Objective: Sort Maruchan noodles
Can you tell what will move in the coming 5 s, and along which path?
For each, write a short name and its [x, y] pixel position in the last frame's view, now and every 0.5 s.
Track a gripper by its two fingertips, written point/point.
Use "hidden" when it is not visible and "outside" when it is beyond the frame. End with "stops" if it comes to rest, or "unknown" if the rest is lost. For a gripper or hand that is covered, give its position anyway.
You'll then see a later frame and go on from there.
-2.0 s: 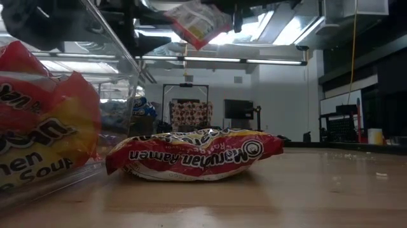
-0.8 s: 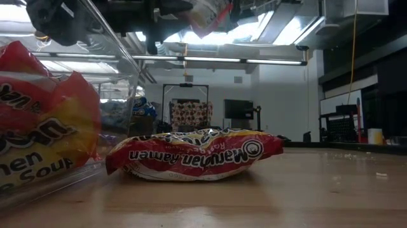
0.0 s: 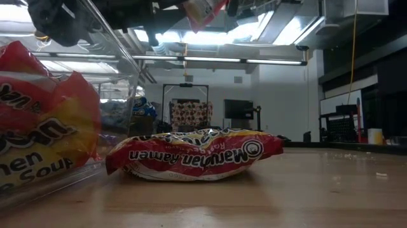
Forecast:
red Maruchan ramen packet: [205, 7] [204, 8] [203, 4] [202, 3] hidden hidden [133, 7] [104, 23] [75, 40] [64, 46] [64, 46]
robot's left gripper: [189, 9]/outside [188, 7]/outside [189, 2]/[189, 2] outside outside outside outside outside outside outside outside
robot's right gripper: outside outside outside outside outside outside/[256, 5] outside/[257, 8] outside/[260, 12] outside/[260, 11] [263, 4]/[257, 18] [252, 34]/[241, 47]

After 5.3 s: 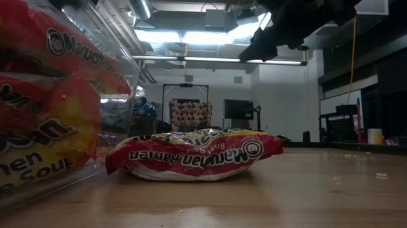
red Maruchan ramen packet: [64, 46] [65, 46] [65, 46] [62, 46] [51, 49] stops
red Maruchan ramen packet: [193, 155] [193, 155] [193, 155] [186, 152] [169, 149] [169, 149] [165, 149] [168, 142] [176, 131] [194, 68] [215, 14]
clear plastic bin: [62, 101] [62, 101] [62, 101] [61, 101] [53, 99] stops
robot's left gripper: [74, 20]/outside [74, 13]/[78, 0] outside [125, 4]/outside [136, 11]/[139, 2] [148, 22]/[151, 13] [150, 23]/[153, 15] [153, 26]/[156, 18] [156, 23]/[160, 14] [163, 23]/[171, 3] [173, 37]/[182, 17]
robot's right gripper: [252, 47]/[241, 58] [253, 69]/[232, 62] [258, 134]/[212, 101] [232, 144]/[182, 109] [219, 141]/[209, 119] [229, 105]/[195, 93] [208, 158]/[176, 132] [196, 161]/[181, 143] [200, 126]/[196, 121] [216, 70]/[213, 66] [234, 3]/[231, 0]

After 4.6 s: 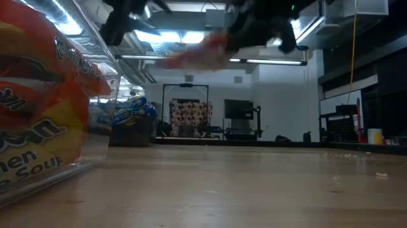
red Maruchan ramen packet: [198, 54] [219, 4] hidden hidden hidden hidden hidden hidden hidden hidden hidden
robot's left gripper: [163, 33]/[172, 12] [180, 29]/[187, 9] [201, 6]/outside outside outside outside outside outside outside outside outside
robot's right gripper: [220, 54]/[217, 51] outside outside outside outside outside outside [261, 32]/[248, 19] [264, 29]/[249, 19] [261, 24]/[248, 17] [261, 23]/[248, 18]

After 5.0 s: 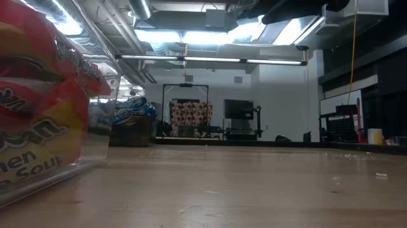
robot's right gripper: [261, 23]/[248, 18] [261, 23]/[248, 18] [261, 23]/[248, 18] [262, 23]/[249, 18] [256, 14]/[244, 8] [249, 14]/[246, 5] outside outside [322, 27]/[312, 43] [320, 51]/[311, 63] [321, 65]/[312, 74]

